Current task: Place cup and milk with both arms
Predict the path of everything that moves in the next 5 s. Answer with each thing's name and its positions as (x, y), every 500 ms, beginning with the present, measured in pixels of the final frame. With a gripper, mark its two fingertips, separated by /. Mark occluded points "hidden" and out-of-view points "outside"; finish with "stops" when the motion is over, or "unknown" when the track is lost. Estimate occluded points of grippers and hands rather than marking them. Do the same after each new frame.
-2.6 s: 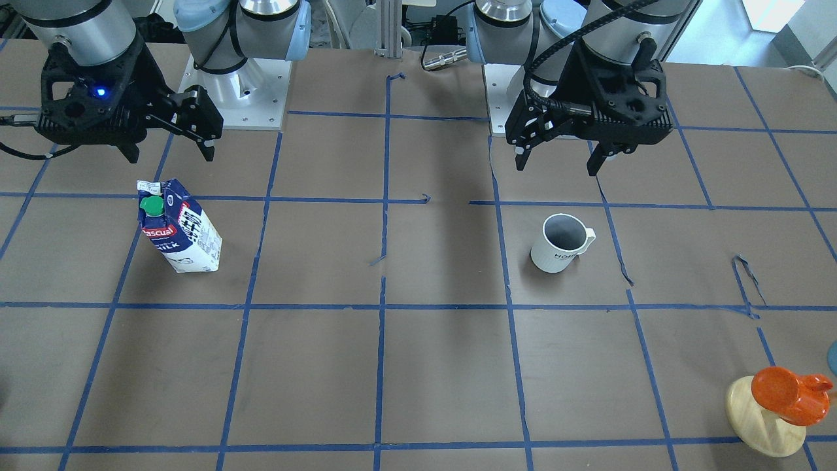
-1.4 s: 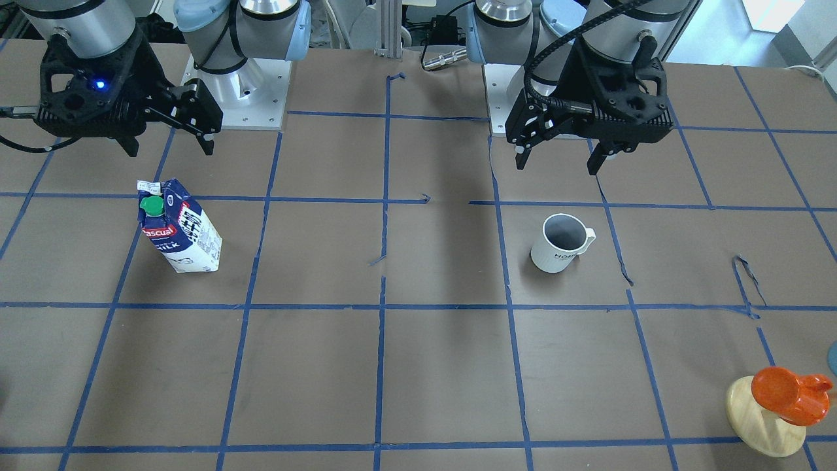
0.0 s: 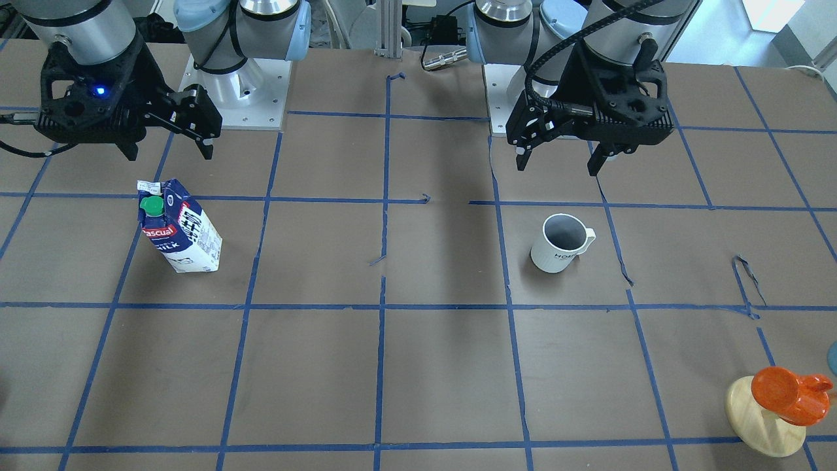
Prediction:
blue and white milk carton: (180, 229) (180, 229) (180, 229) (180, 229) (180, 229) (180, 229) (180, 229) (180, 229) (180, 229) (178, 229) (163, 232)
white mug: (561, 243) (561, 243) (561, 243) (561, 243) (561, 243) (561, 243) (561, 243) (552, 250) (540, 258) (518, 263) (439, 244)
robot's left gripper: (587, 172)/(522, 167) (587, 172)/(523, 167) (588, 172)/(523, 167) (586, 170)/(522, 166) (562, 190)/(506, 187) (554, 217)/(508, 216) (555, 221)/(514, 220) (547, 227)/(527, 226) (538, 237)/(536, 237) (497, 249)/(496, 248) (397, 226)/(395, 226)
robot's right gripper: (208, 155)/(139, 156) (196, 172)/(129, 171) (171, 194)/(105, 199) (147, 205)/(86, 208) (158, 210)/(100, 211) (180, 212)/(124, 215) (186, 212)/(133, 215) (187, 208)/(138, 211) (187, 205)/(141, 206) (175, 207)/(152, 208) (160, 207)/(137, 207)

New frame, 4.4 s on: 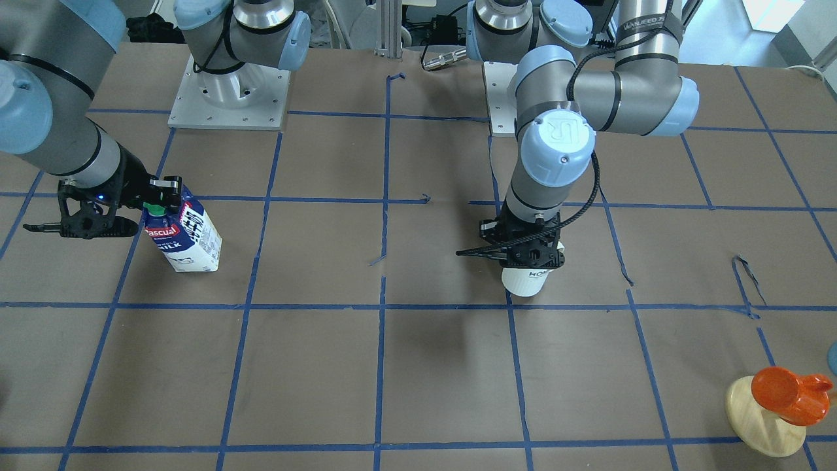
blue and white milk carton: (180, 229) (165, 232) (157, 235) (165, 236) (200, 235) (254, 236) (307, 241) (329, 237) (333, 231) stops
white mug: (530, 266) (450, 246) (391, 233) (383, 232) stops
robot's left gripper: (509, 249)/(507, 249) (408, 230)/(406, 229) (366, 214)/(365, 214) (365, 208)/(348, 208) (403, 196)/(355, 190) (491, 177)/(440, 168) (564, 164)/(504, 157) (595, 163)/(529, 159) (603, 160)/(537, 157) (589, 163)/(524, 158) (586, 164)/(522, 158)
robot's right gripper: (178, 207)/(150, 208) (162, 207)/(139, 207) (150, 207)/(127, 207) (158, 208)/(134, 209) (190, 208)/(167, 208) (259, 203)/(238, 202) (316, 212)/(295, 210) (333, 212)/(313, 210) (341, 205)/(320, 204) (339, 202)/(319, 202) (340, 202)/(314, 202)

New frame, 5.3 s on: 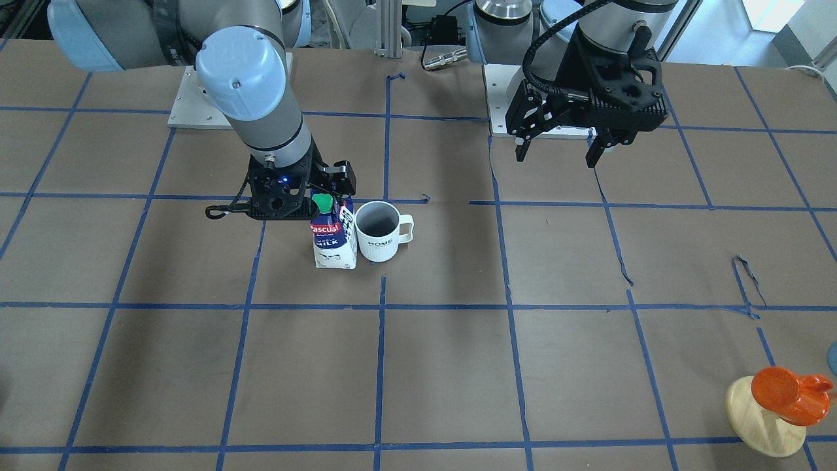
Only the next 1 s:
robot's right gripper: (336, 201)/(290, 201) (266, 196)/(205, 196) (189, 175)/(122, 168)

